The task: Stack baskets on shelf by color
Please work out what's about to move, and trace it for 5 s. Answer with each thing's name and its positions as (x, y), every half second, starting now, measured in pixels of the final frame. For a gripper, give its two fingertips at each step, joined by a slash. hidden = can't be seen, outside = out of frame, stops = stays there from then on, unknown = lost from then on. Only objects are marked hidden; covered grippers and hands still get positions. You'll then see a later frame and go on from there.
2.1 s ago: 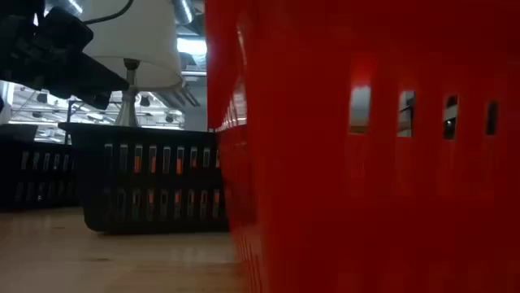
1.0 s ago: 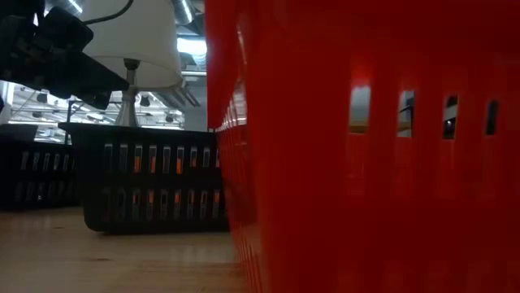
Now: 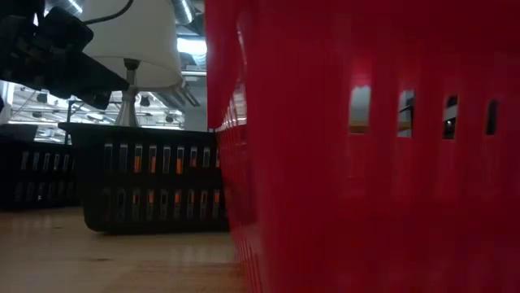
robot's left gripper: (126, 84)/(126, 84) (126, 84)/(126, 84) (126, 84)/(126, 84) (126, 84)/(126, 84) (126, 84)/(126, 84) (126, 84)/(126, 84) (132, 55)/(132, 55) outside outside stops
robot's right gripper: (410, 74)/(404, 78) (410, 74)/(404, 78) (410, 74)/(404, 78) (410, 74)/(404, 78) (410, 74)/(404, 78) (410, 74)/(404, 78) outside outside (431, 47)/(432, 55) (439, 99)/(439, 104) (447, 144)/(437, 144)

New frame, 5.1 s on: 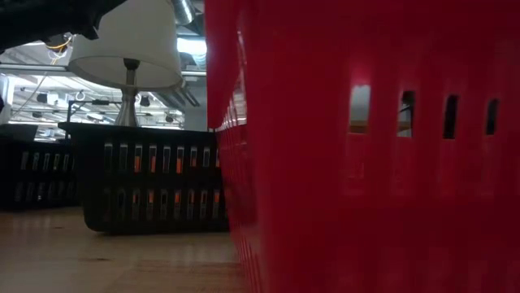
small orange basket: hidden hidden hidden hidden (445, 112) hidden hidden hidden (362, 99) stops
robot's right gripper: (449, 149)/(438, 149) (444, 165)/(431, 164) (446, 177)/(432, 177) (448, 177)/(446, 177) (450, 137)/(449, 137) (378, 20)/(378, 20) (360, 8)/(360, 8) (362, 68)/(362, 68) (370, 93)/(371, 93) (372, 100)/(373, 100) (379, 104)/(383, 105)

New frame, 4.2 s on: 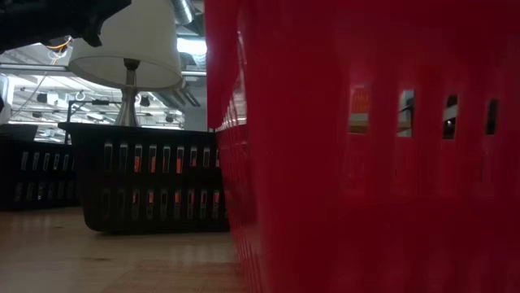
robot's right gripper: (368, 95)/(368, 95) (378, 108)/(379, 108) (381, 97)/(385, 99) (356, 63)/(358, 66) (323, 85)/(324, 86) (325, 106)/(325, 106) (329, 110)/(329, 110) (308, 49)/(308, 49) (363, 77)/(363, 78) (392, 135)/(392, 136) (381, 134)/(375, 136)

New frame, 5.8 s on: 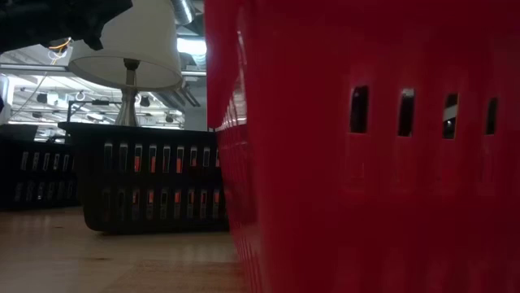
small orange basket: hidden hidden hidden hidden hidden hidden hidden (363, 77) (363, 88) (363, 91) (364, 96)
robot's right gripper: (382, 177)/(373, 174) (362, 144)/(361, 144) (348, 33)/(348, 33) (325, 32)/(325, 32) (333, 90)/(333, 90) (330, 85)/(330, 85) (350, 53)/(350, 53) (396, 63)/(396, 63) (394, 77)/(394, 77) stops

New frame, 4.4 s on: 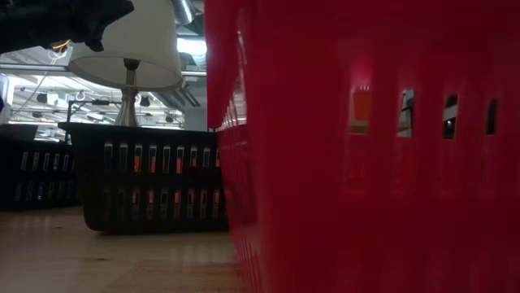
small orange basket: (363, 90) (364, 95) (364, 100) stops
small orange basket: (164, 180) (164, 180) (164, 180) (164, 180) (164, 180) (164, 180) (164, 180) (164, 180) (167, 175) (180, 150) (197, 116)
robot's left gripper: (132, 4)/(132, 4) (133, 7)/(133, 7) (133, 6)/(133, 6) (133, 6)/(133, 6) (133, 6)/(133, 6) (135, 13)/(135, 13) (135, 15)/(135, 15) stops
robot's right gripper: (396, 78)/(395, 77) (397, 78)/(395, 76) (385, 59)/(383, 57) outside (264, 35)/(260, 41) (231, 92)/(224, 93) (229, 142)/(221, 140) (237, 160)/(230, 156) (240, 162)/(234, 159) (244, 171)/(243, 171) (260, 71)/(260, 71)

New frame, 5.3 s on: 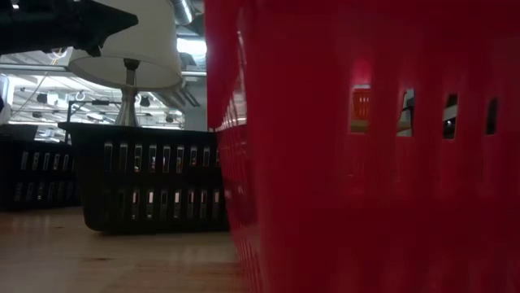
small orange basket: hidden hidden hidden hidden (363, 81) (363, 87) (363, 90) (364, 93) (364, 96) stops
robot's left gripper: (136, 17)/(136, 17) (132, 8)/(132, 8) outside outside stops
robot's right gripper: outside (363, 5)/(363, 5) (377, 48)/(377, 48) (383, 66)/(383, 66) (387, 69)/(387, 69) (392, 81)/(392, 81) (395, 82)/(393, 82) (395, 81)/(392, 81) (387, 71)/(385, 75) (393, 92)/(391, 93) (394, 93)/(392, 94)

